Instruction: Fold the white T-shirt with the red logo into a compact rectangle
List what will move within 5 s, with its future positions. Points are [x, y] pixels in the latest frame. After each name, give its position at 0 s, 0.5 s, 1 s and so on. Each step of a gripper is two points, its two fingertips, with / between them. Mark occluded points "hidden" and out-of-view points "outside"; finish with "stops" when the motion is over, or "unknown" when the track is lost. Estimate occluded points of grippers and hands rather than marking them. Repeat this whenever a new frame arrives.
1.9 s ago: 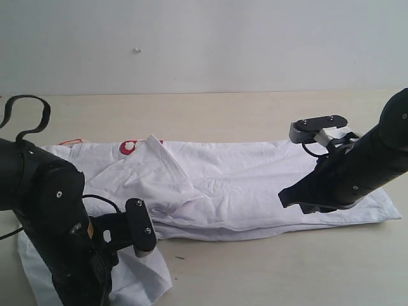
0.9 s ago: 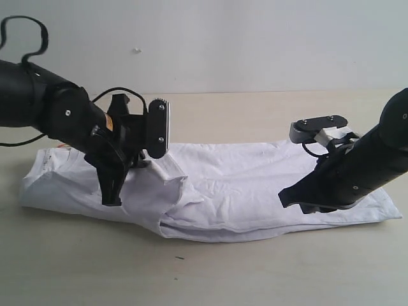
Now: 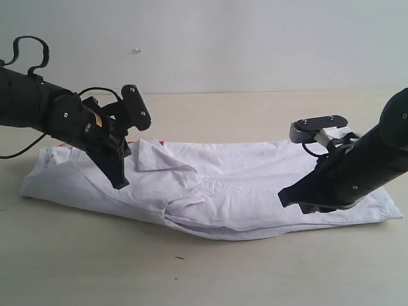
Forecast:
robot's left gripper: [127, 155]/[127, 155] [139, 165]/[139, 165] [176, 129]/[177, 129] [101, 108]/[105, 111] [49, 136]/[69, 135] [92, 177]/[105, 176] [81, 170]/[94, 170] [10, 154]/[42, 147] [17, 188]/[47, 175] [37, 182]/[57, 166] [60, 182]/[74, 164]
robot's right gripper: [298, 209]/[298, 209] [297, 203]/[297, 203] [297, 202]/[297, 202] [296, 200]/[296, 200] [295, 204]/[295, 204] [295, 209]/[295, 209] stops

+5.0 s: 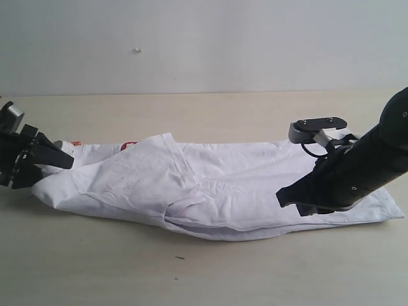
white T-shirt with red logo: [210, 187] [215, 189] [201, 191] [173, 190] [168, 184] [179, 178] [199, 176] [214, 178] [226, 180] [236, 184] [242, 188]
robot's left gripper: [60, 182]/[74, 164] [84, 191]/[86, 189] [56, 200]/[59, 198] [2, 164]/[6, 162] [26, 126]/[29, 123] [67, 108]/[70, 105] [119, 79]/[122, 76] [191, 101]/[195, 99] [225, 111]/[229, 109] [251, 128]/[256, 127] [284, 137]/[303, 133]
robot's right gripper: [295, 212]/[295, 212] [295, 213]/[295, 212] [295, 213]/[295, 212] [295, 213]/[295, 213] [295, 214]/[295, 214] [295, 214]/[295, 214] [295, 211]/[295, 211] [308, 193]/[308, 193] [342, 183]/[342, 183] stops

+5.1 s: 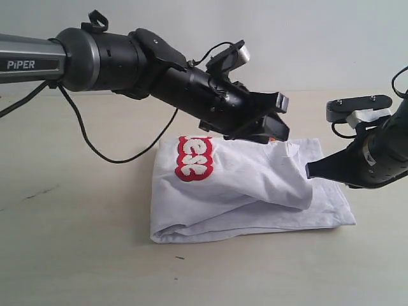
white T-shirt with red logo: [243, 189] [243, 189] [243, 189] [243, 189] [243, 189] [243, 189] [243, 189] [243, 189] [248, 188] [255, 188] [264, 187]
robot's left gripper: [267, 139]/[288, 135] [181, 145]/[200, 149] [191, 197]/[212, 201] [220, 224]/[239, 229] [224, 242]/[225, 242] [229, 233]/[230, 233] [228, 229]/[228, 229] stops
robot's right gripper: [341, 182]/[341, 182] [314, 178]/[314, 178] [304, 149]/[305, 149] [304, 149]/[304, 149] [302, 154]/[303, 154] [301, 158]/[301, 158] [277, 168]/[306, 172] [272, 178]/[307, 181] [288, 182]/[291, 182] [293, 149]/[295, 149] [317, 144]/[319, 144]

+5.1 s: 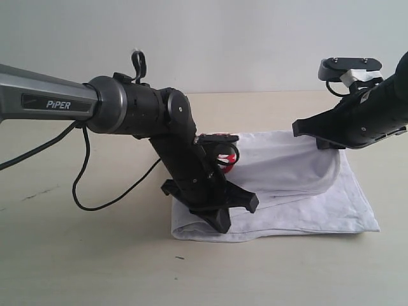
white T-shirt with red logo: [266, 187] [276, 184] [288, 190] [293, 206] [295, 208] [296, 207] [296, 207] [296, 207] [310, 210] stops
robot's left gripper: [227, 228]/[228, 229] [223, 230]/[223, 230] [217, 227]/[217, 227] [216, 227]/[217, 227] [216, 228]/[217, 228] [211, 214]/[212, 214] [226, 194]/[226, 194] [224, 200]/[225, 201] [224, 202]/[224, 202] [230, 172]/[230, 173] [244, 133]/[244, 133]
robot's right gripper: [317, 144]/[320, 144] [323, 122]/[326, 122] [342, 129]/[345, 129] [341, 194]/[344, 194] [360, 236]/[368, 235] [365, 193]/[392, 190] [339, 173]/[339, 173] [345, 193]/[345, 193] [377, 198]/[378, 198] [362, 173]/[362, 173] [342, 219]/[342, 219]

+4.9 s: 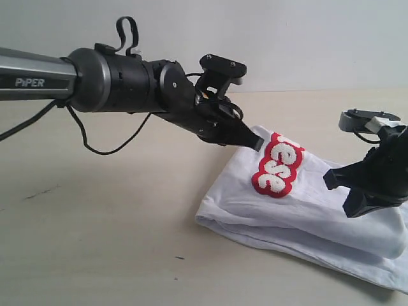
white T-shirt with red logo: [310, 210] [310, 210] [310, 211] [310, 211] [310, 212] [303, 206] [257, 185] [227, 188] [202, 197] [207, 208] [206, 207]
robot's left gripper: [240, 137]/[240, 137] [259, 133]/[259, 133] [259, 147]/[259, 147] [215, 147]/[215, 147] [255, 144]/[255, 144] [279, 179]/[279, 180] [221, 163]/[221, 163] [193, 169]/[193, 169] [176, 186]/[176, 186] [176, 199]/[176, 199] [177, 143]/[184, 146]
robot's right gripper: [342, 215]/[342, 215] [342, 258]/[342, 258] [339, 267]/[340, 267] [325, 258]/[325, 258] [325, 239]/[325, 239] [335, 209]/[335, 209] [336, 205]/[336, 205] [326, 179]/[326, 179] [282, 185]/[283, 185] [278, 184]/[279, 184] [281, 164]/[281, 164]

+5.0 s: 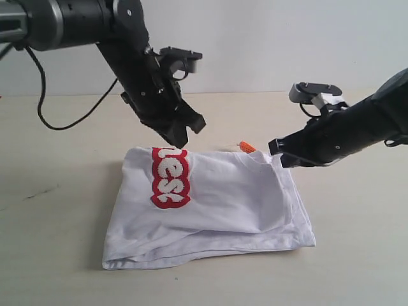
robot's left gripper: [177, 143]/[184, 146] [153, 115]/[153, 115] [119, 141]/[119, 141] [84, 152]/[84, 152] [67, 155]/[67, 155] [68, 160]/[69, 160] outside outside outside outside outside
robot's right gripper: [281, 164]/[281, 164] [301, 151]/[301, 151] [303, 159]/[303, 159] [334, 143]/[334, 143] [359, 137]/[359, 137] [361, 134]/[362, 134] stops

